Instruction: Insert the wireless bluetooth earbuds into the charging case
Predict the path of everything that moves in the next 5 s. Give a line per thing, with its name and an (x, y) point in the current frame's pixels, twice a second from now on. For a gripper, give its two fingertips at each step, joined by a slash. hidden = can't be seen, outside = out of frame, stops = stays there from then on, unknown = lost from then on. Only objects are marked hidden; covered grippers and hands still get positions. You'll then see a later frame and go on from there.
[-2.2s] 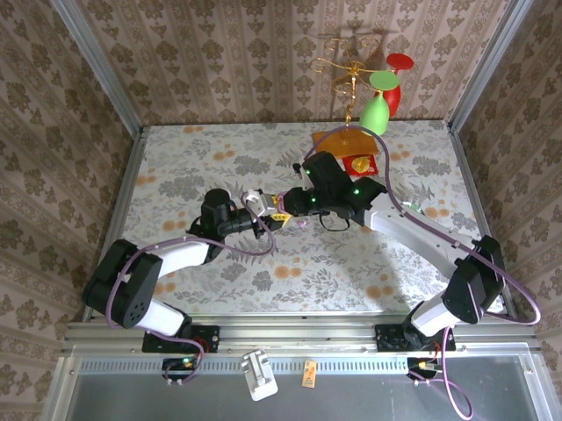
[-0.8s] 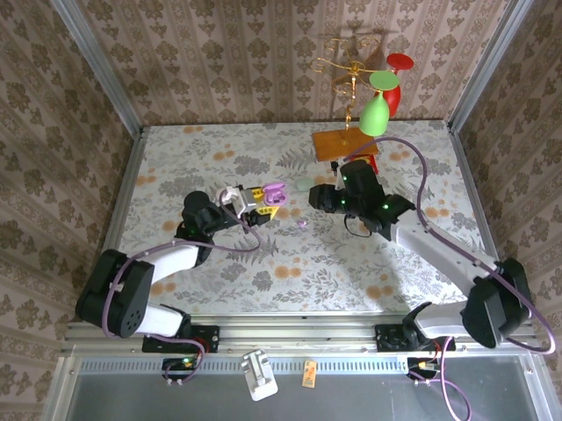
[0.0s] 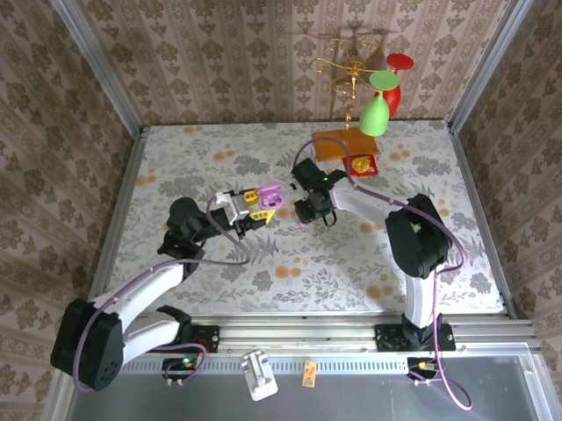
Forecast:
purple charging case: (270, 197) (276, 203) (275, 203) (273, 198) (272, 196) (271, 195) (273, 197) (273, 194) (268, 189) (264, 186) (261, 184)
robot's left gripper: (268, 197)/(273, 208) (273, 203)/(277, 215) (273, 202)/(277, 213) (269, 194)/(274, 205) (270, 195)/(274, 205) (269, 194)/(274, 204) (272, 199)/(276, 210) (273, 198)/(276, 207) (267, 194)/(271, 202) (264, 191)/(269, 199) (260, 189)/(265, 197)
robot's right gripper: (304, 216)/(313, 212) (299, 222)/(305, 218) (298, 222)/(304, 218) (309, 208)/(324, 200) (284, 205)/(298, 184) (280, 201)/(295, 182) (279, 188)/(295, 172) (277, 187)/(293, 172) (295, 181)/(312, 169) (300, 206)/(315, 197) (297, 217)/(305, 210)

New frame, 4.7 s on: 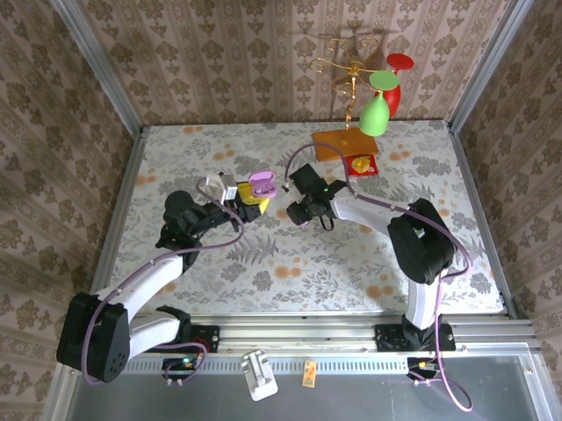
purple earbud: (302, 224) hidden hidden hidden hidden hidden hidden (271, 187) stops
robot's right gripper: (296, 213)/(308, 204) (298, 220)/(305, 214) (298, 223)/(303, 217) (302, 222)/(305, 218) (304, 215)/(307, 212) (302, 197)/(306, 194) (288, 188)/(292, 185) (271, 182)/(274, 179) stops

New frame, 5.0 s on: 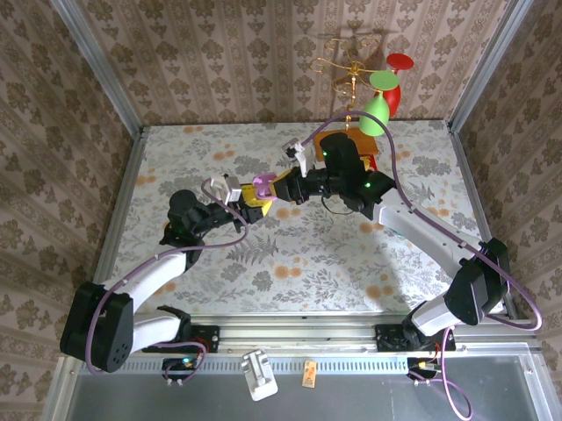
purple charging case: (265, 187) (266, 190) (267, 193) (268, 196) (268, 194) (266, 189) (266, 187) (274, 191) (295, 204) (305, 211) (306, 212)
robot's left gripper: (266, 191)/(270, 200) (266, 191)/(270, 200) (266, 196)/(270, 205) (266, 196)/(270, 206) (265, 193)/(270, 203) (264, 186)/(269, 196) (263, 183)/(268, 192) (255, 183)/(270, 205) (258, 204)/(274, 229) (251, 202)/(270, 225) (187, 188)/(219, 195)
robot's right gripper: (271, 186)/(274, 183) (269, 188)/(276, 182) (274, 178)/(291, 167) (270, 176)/(290, 169) (283, 175)/(300, 176) (271, 181)/(277, 189) (267, 184)/(269, 188) (289, 182)/(292, 185) (303, 201)/(307, 205) (306, 206)/(319, 214) (341, 176)/(371, 177)

